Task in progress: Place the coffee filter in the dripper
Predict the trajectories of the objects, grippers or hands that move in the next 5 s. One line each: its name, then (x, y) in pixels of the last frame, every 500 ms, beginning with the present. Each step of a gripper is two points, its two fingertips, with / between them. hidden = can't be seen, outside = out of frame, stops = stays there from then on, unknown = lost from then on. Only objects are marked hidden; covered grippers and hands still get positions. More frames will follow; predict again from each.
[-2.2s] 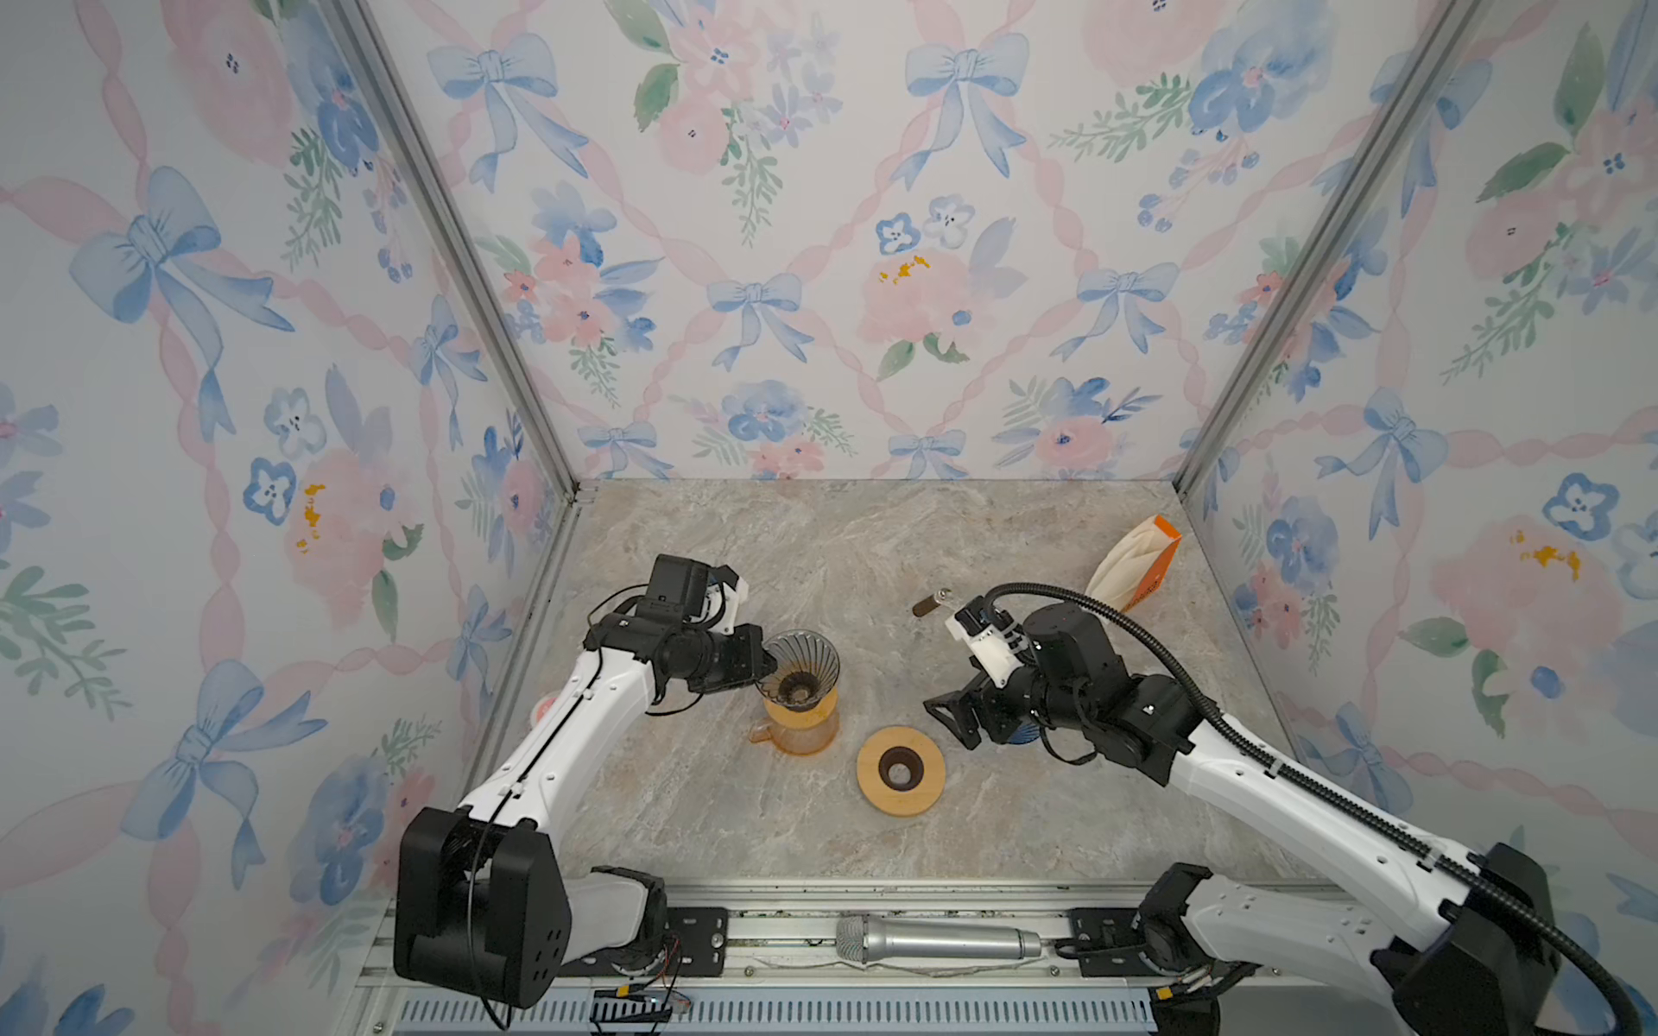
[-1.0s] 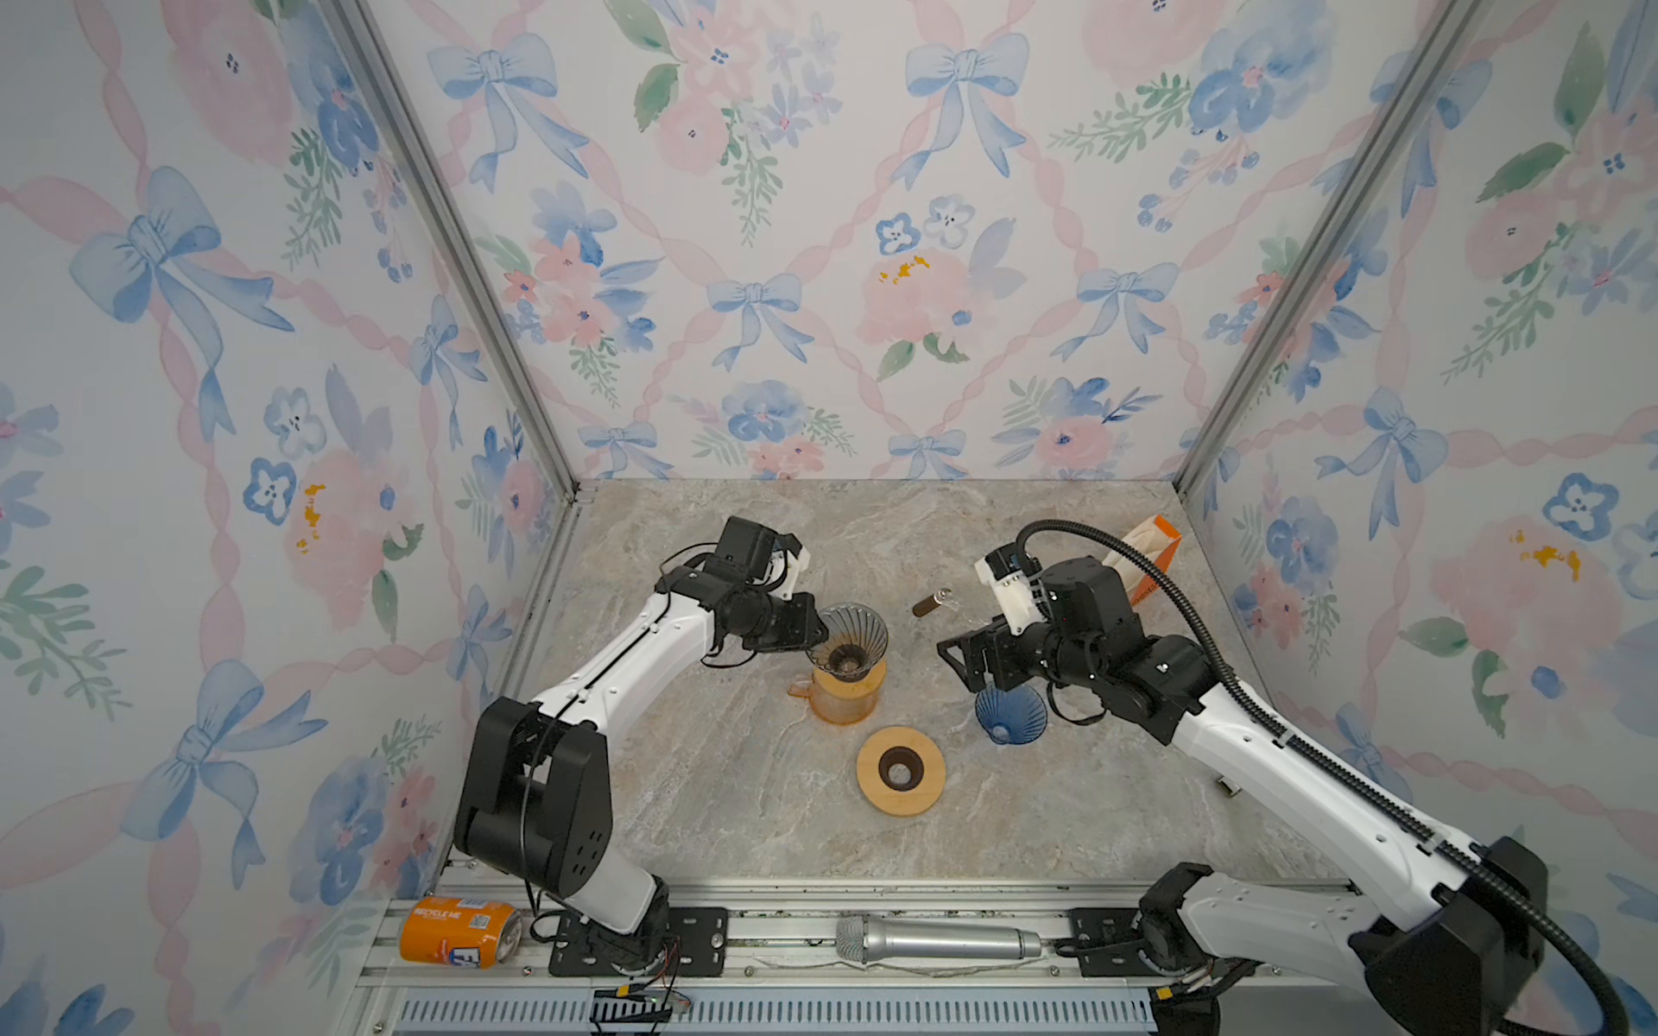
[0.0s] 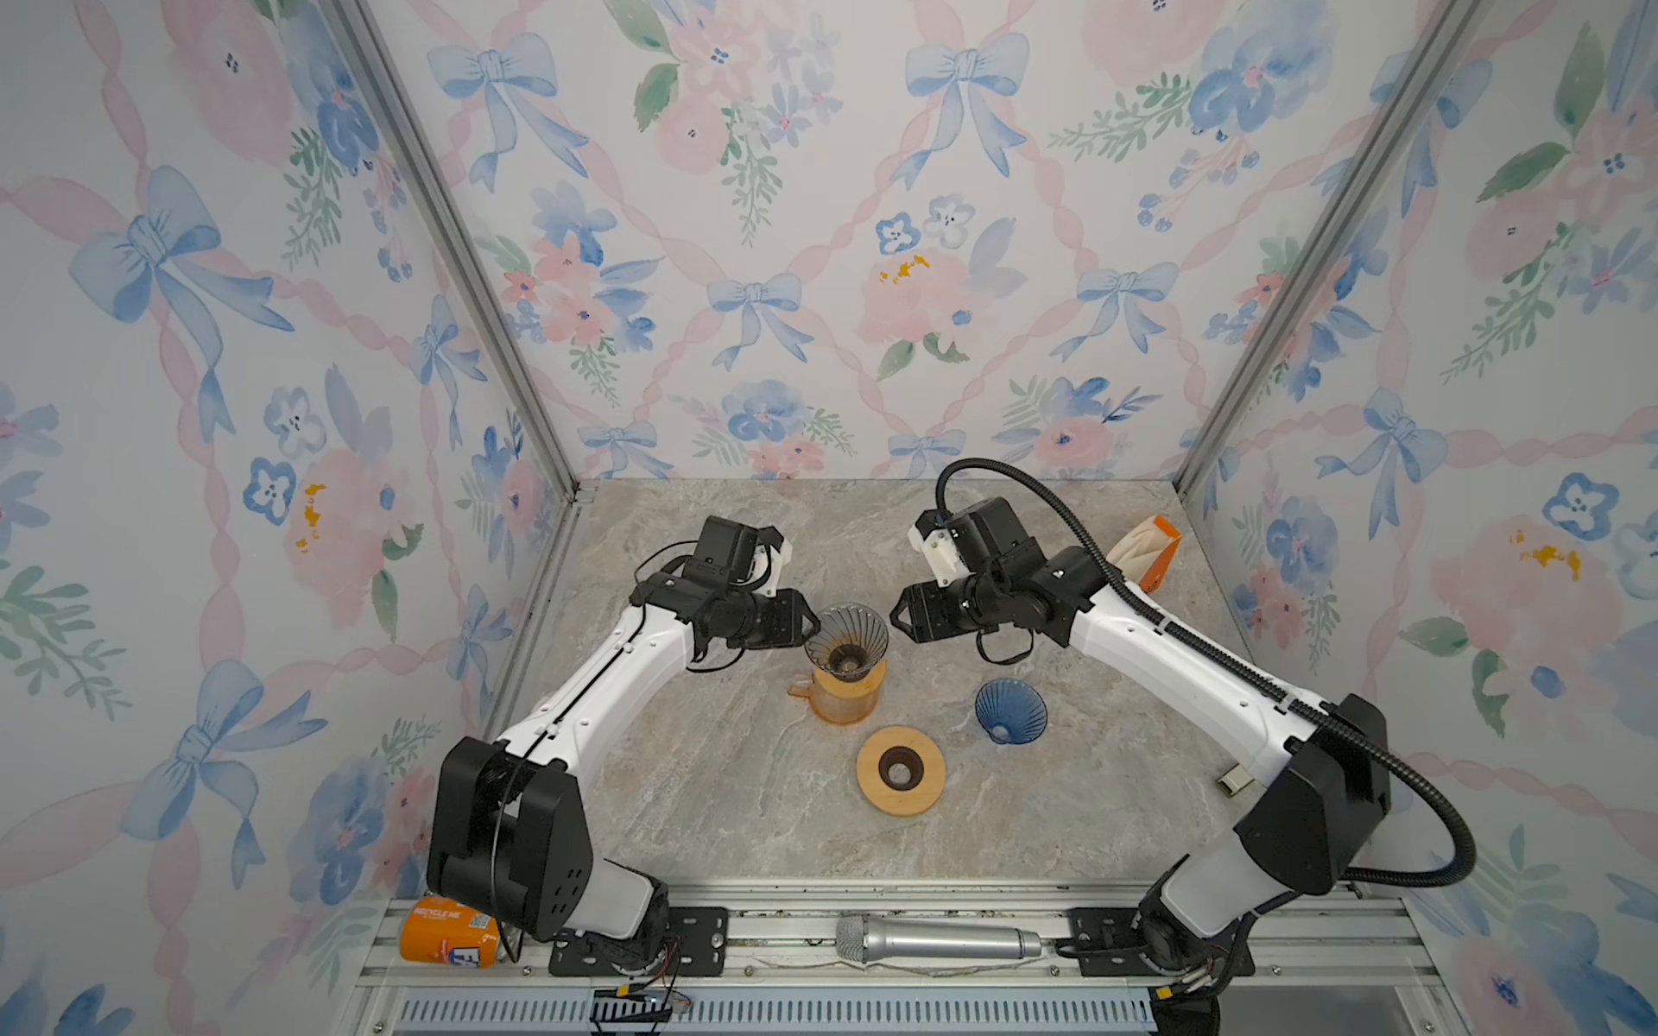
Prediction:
robot's right gripper: (891, 621)/(923, 613) (876, 634)/(897, 630) (877, 632)/(892, 630) (876, 637)/(887, 636) (878, 632)/(881, 632) (882, 631)/(884, 631) (882, 631)/(885, 631) (882, 631)/(884, 631) (877, 630)/(879, 630) (855, 630)/(859, 630) (841, 639)/(848, 640)

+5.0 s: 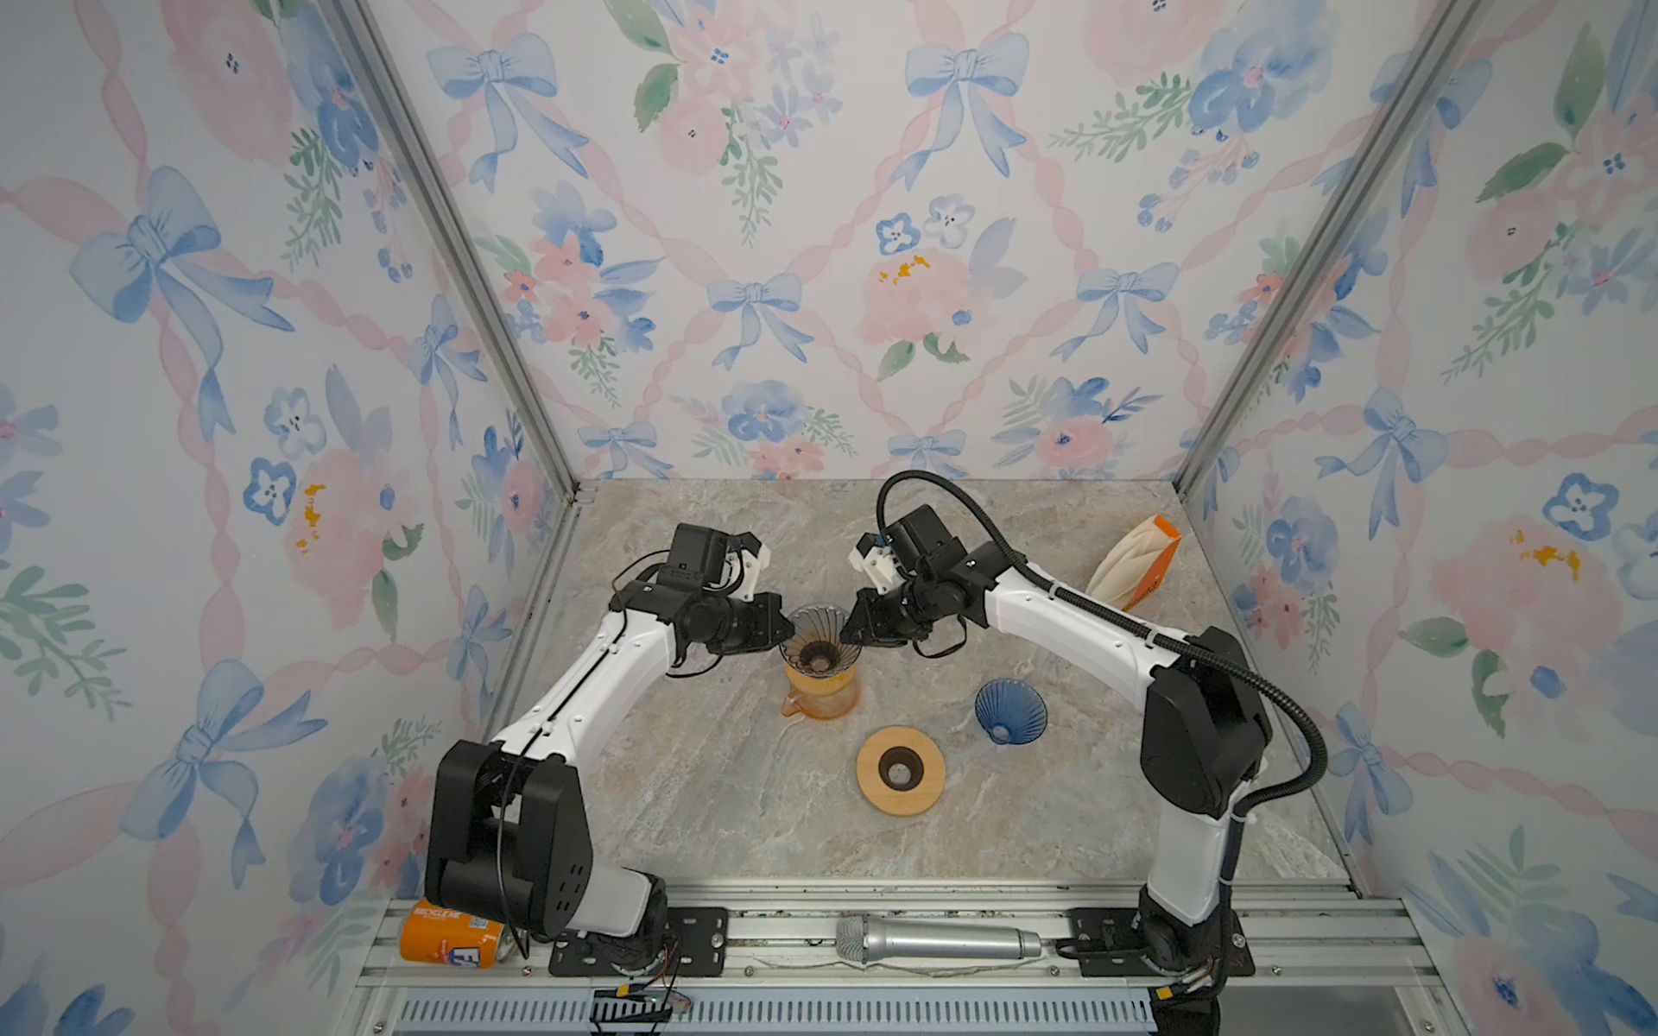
robot's left gripper: (788, 632)/(790, 632) (775, 617)/(791, 615) (773, 579)/(812, 578) (808, 561)/(862, 571) (817, 561)/(874, 573) (822, 570)/(877, 582) (814, 569)/(869, 580) (810, 574)/(864, 583) stops
robot's right gripper: (841, 639)/(848, 640) (846, 639)/(865, 640) (886, 594)/(907, 595) (1034, 570)/(1054, 575) (1110, 584)/(1123, 591) (1110, 585)/(1120, 592) (1111, 583)/(1123, 592) (1111, 585)/(1127, 596) (1115, 582)/(1130, 594) (1134, 586)/(1146, 593) (1147, 581)/(1150, 583)

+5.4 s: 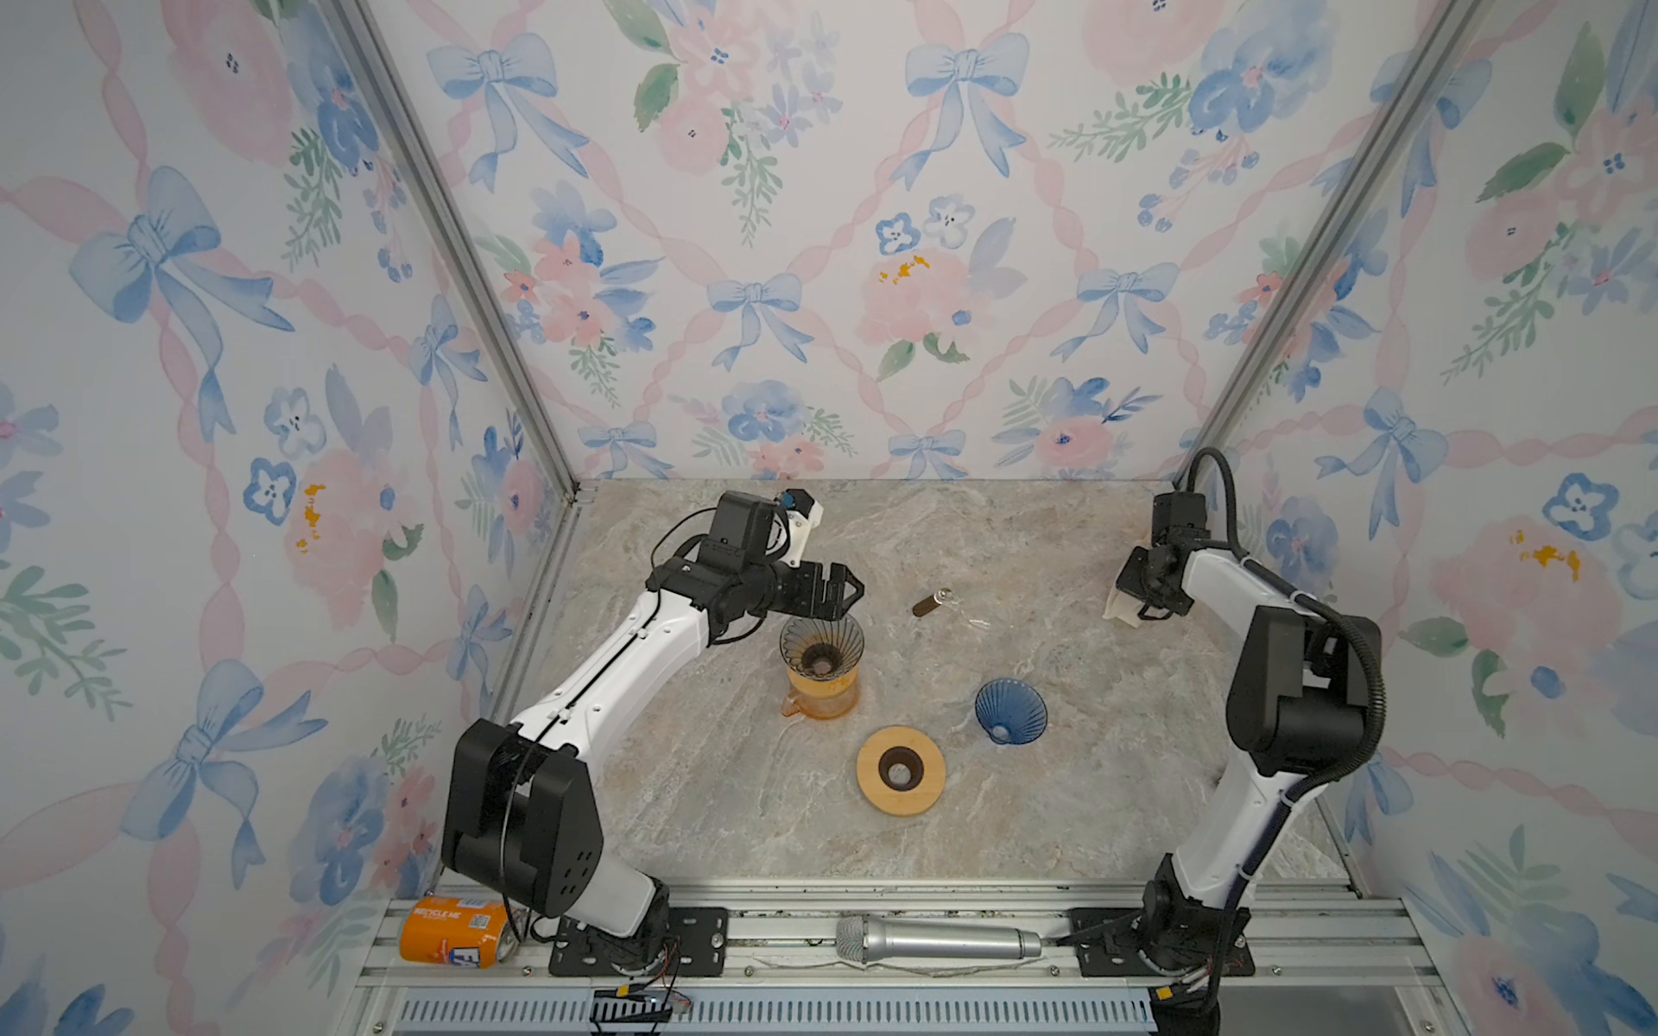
white paper coffee filter: (1135, 578) (1137, 574) (1139, 566) (1115, 545) (1074, 515) (990, 525) (889, 587) (865, 611) (852, 619) (841, 625) (838, 628)
robot's left gripper: (806, 582)/(861, 590) (807, 582)/(861, 590) (810, 580)/(864, 587) (815, 573)/(870, 580) (802, 551)/(861, 560) (785, 569)/(845, 578) (778, 574)/(838, 582) (786, 583)/(841, 587) (785, 588)/(837, 591) stops
robot's right gripper: (1147, 589)/(1149, 590) (1158, 582)/(1159, 583) (1165, 577)/(1166, 577) (1187, 540)/(1188, 541) (1135, 528)/(1137, 528) (991, 521)/(992, 521) (897, 585)/(898, 585) (874, 609)/(875, 609) (860, 621)/(861, 621) stops

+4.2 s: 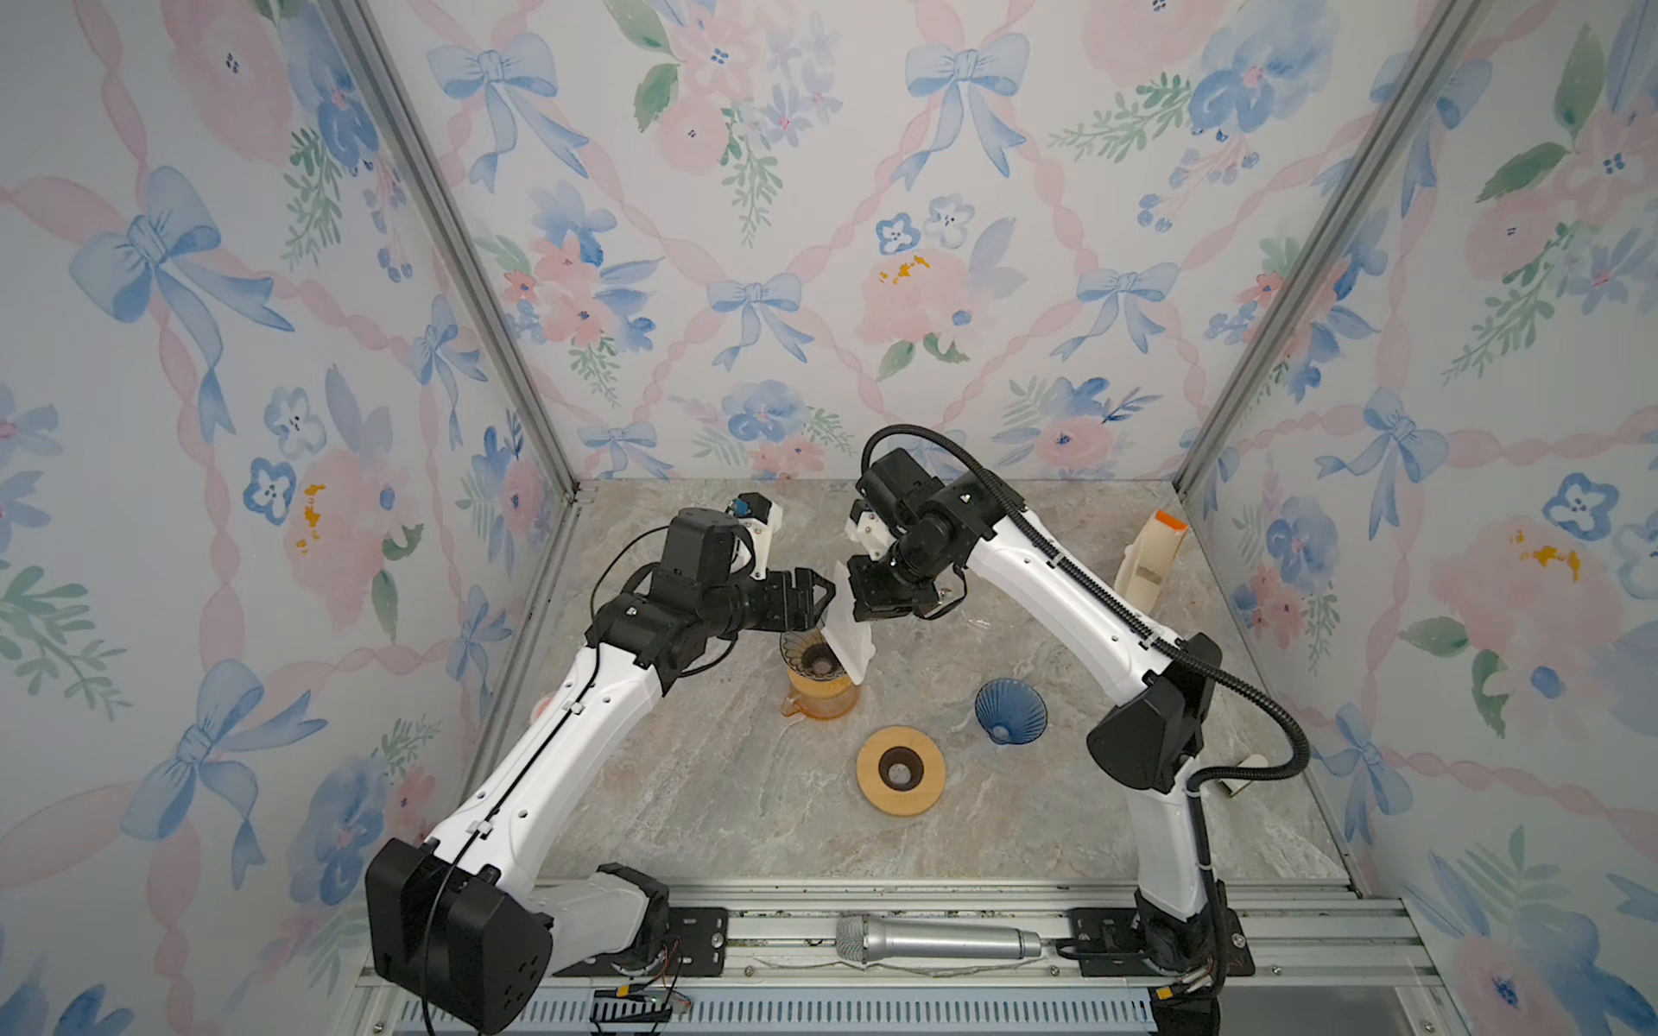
robot's left gripper: (782, 588)/(832, 590) (776, 588)/(822, 588) (788, 591)/(833, 590) (797, 596)/(837, 594) (788, 601)/(821, 598) (784, 608)/(812, 607) (779, 616)/(804, 615) (774, 623)/(800, 622) (771, 625)/(797, 624) stops

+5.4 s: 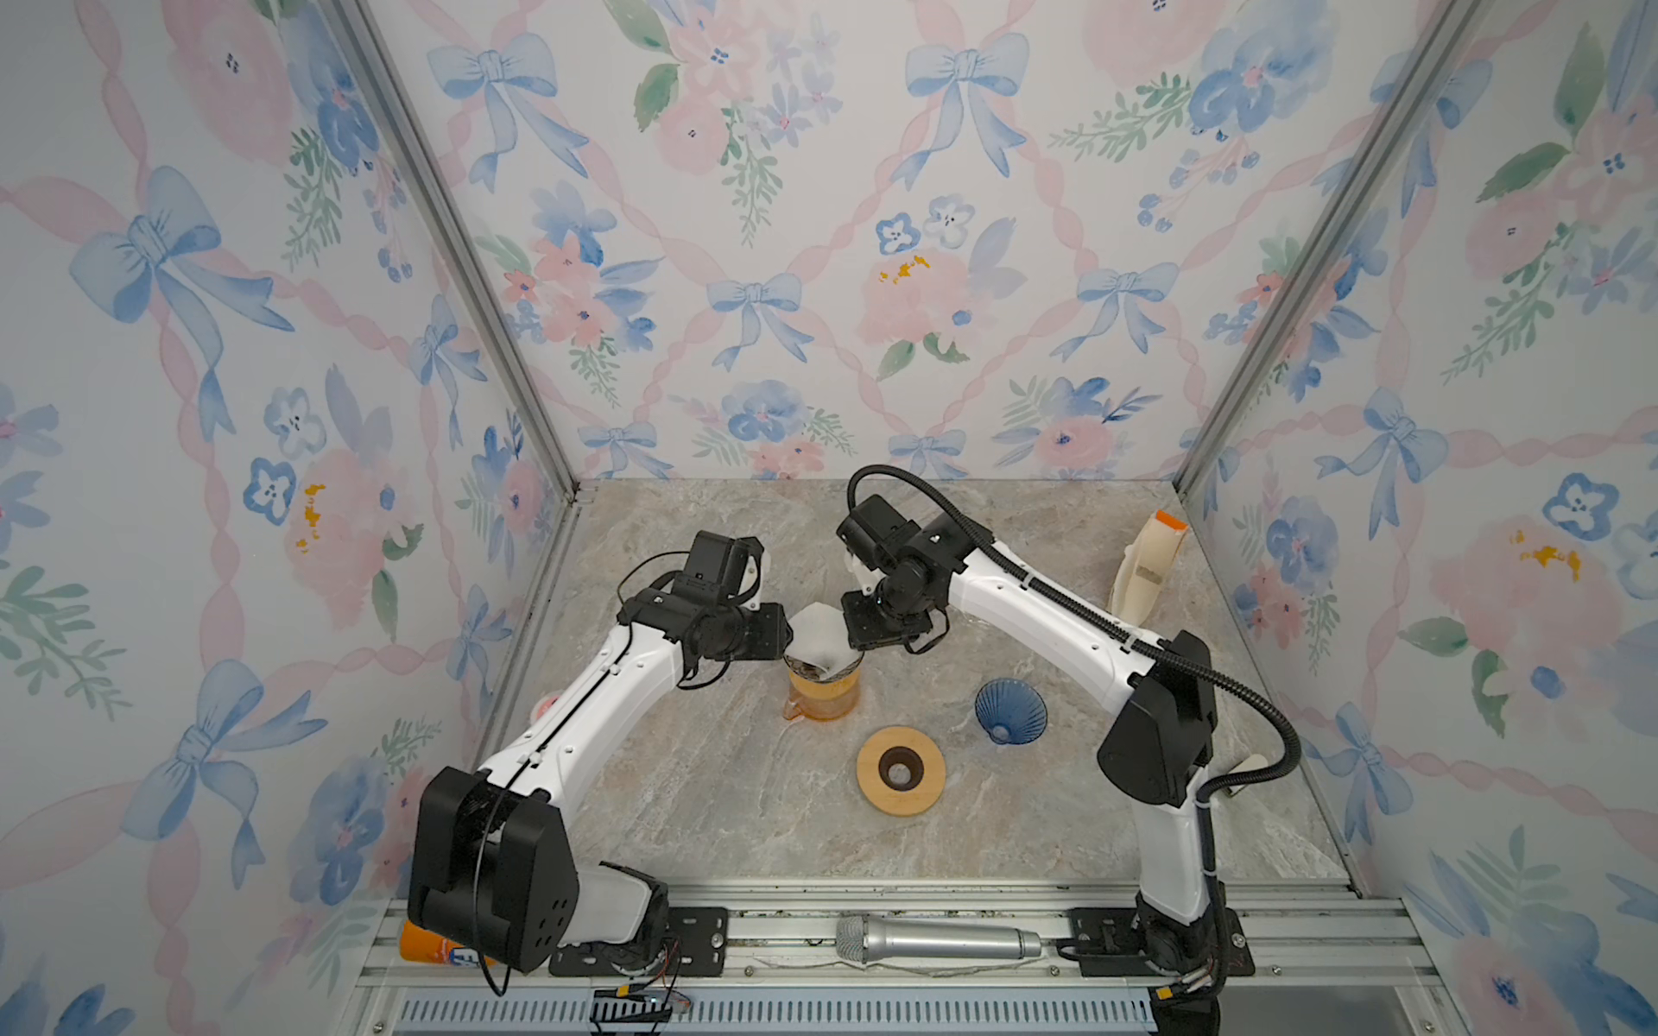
robot's left gripper: (767, 638)/(791, 637) (767, 634)/(795, 632) (761, 609)/(802, 608) (755, 595)/(804, 595) (773, 682)/(819, 682) (786, 758)/(832, 754) (809, 787)/(846, 774) (831, 803)/(867, 784) (867, 795)/(897, 776) (882, 791)/(904, 774) (881, 790)/(894, 779)
robot's right gripper: (851, 642)/(874, 638) (847, 643)/(872, 639) (847, 616)/(878, 612) (879, 616)/(919, 603) (934, 675)/(973, 657) (941, 732)/(991, 696) (945, 733)/(999, 694) (959, 728)/(1012, 696) stops

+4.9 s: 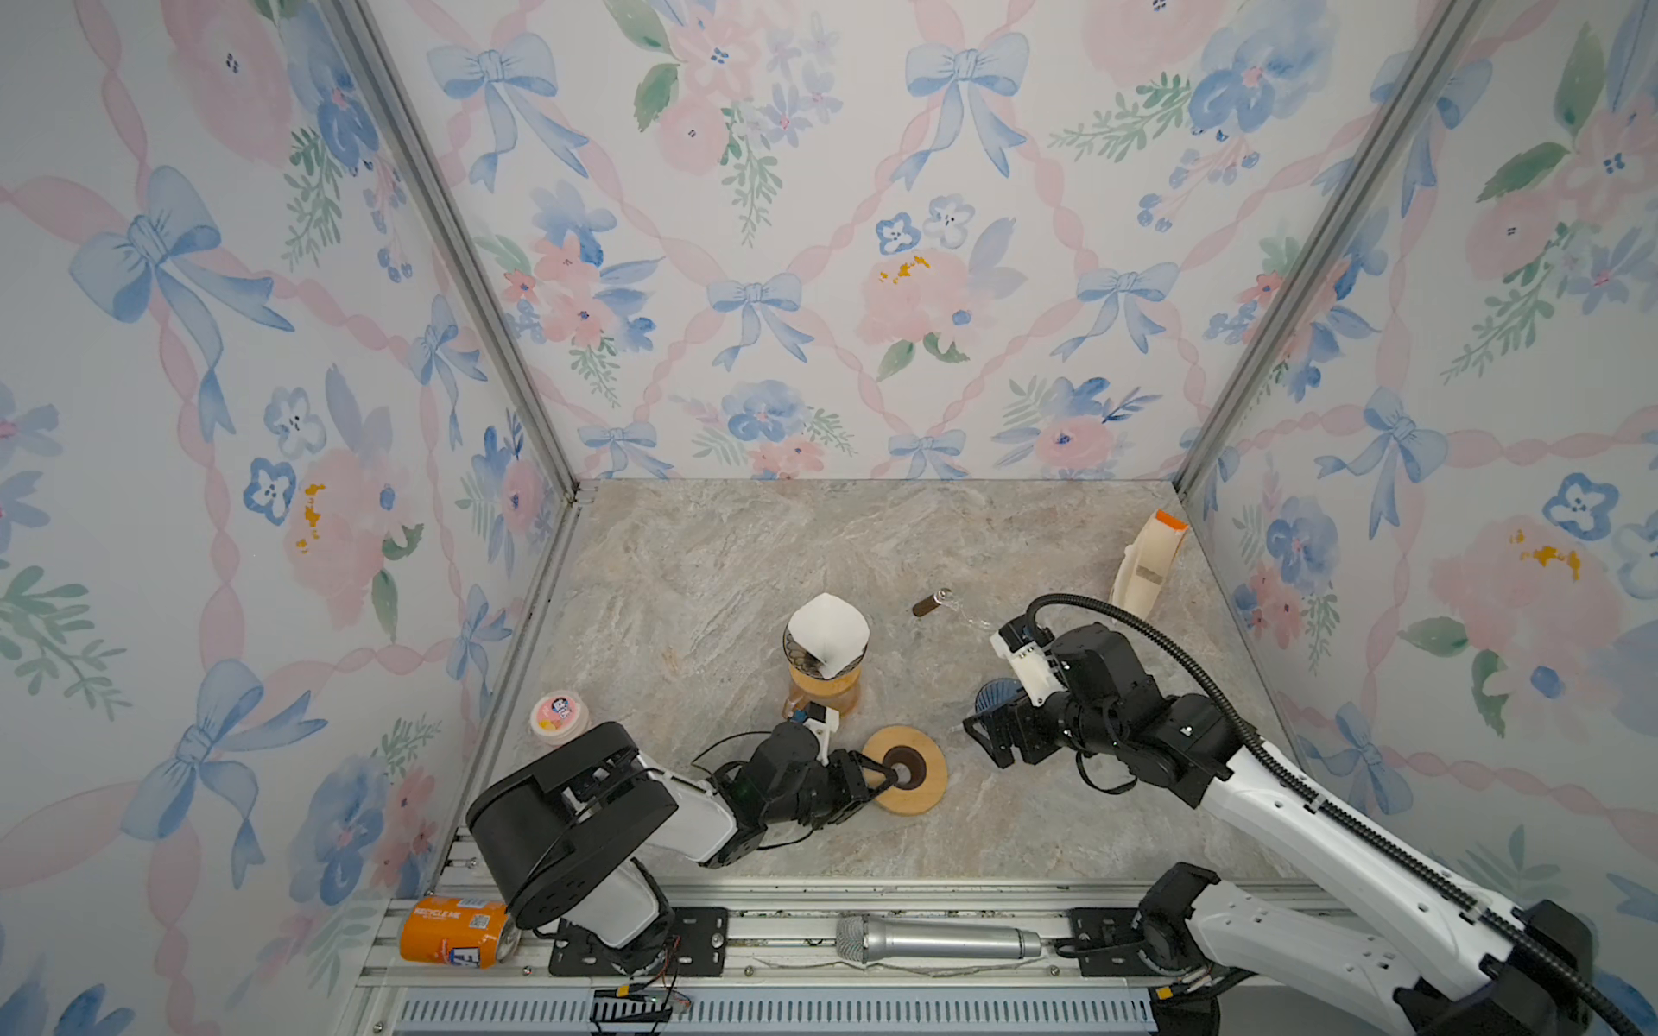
wooden ring holder: (904, 769) (904, 769) (894, 774) (894, 764) (901, 728) (910, 688) (913, 648) (907, 617) (907, 605) (905, 595) (912, 578)
robot's left gripper: (881, 790)/(896, 779) (884, 792)/(893, 786) (872, 796)/(876, 793) (870, 785)/(873, 784) (874, 747)/(878, 747) (875, 707)/(879, 707) (881, 669)/(885, 669) (880, 635)/(884, 634) (878, 624)/(882, 624) (874, 618)/(883, 615) (870, 602)/(891, 596)
robot's right gripper: (966, 725)/(1018, 695) (966, 725)/(1018, 695) (964, 727)/(1015, 697) (958, 729)/(1006, 699) (952, 709)/(988, 686) (940, 702)/(960, 685) (927, 659)/(942, 651) (916, 628)/(923, 626) (921, 607)/(925, 608) (924, 595)/(926, 596) (936, 574)/(937, 575)

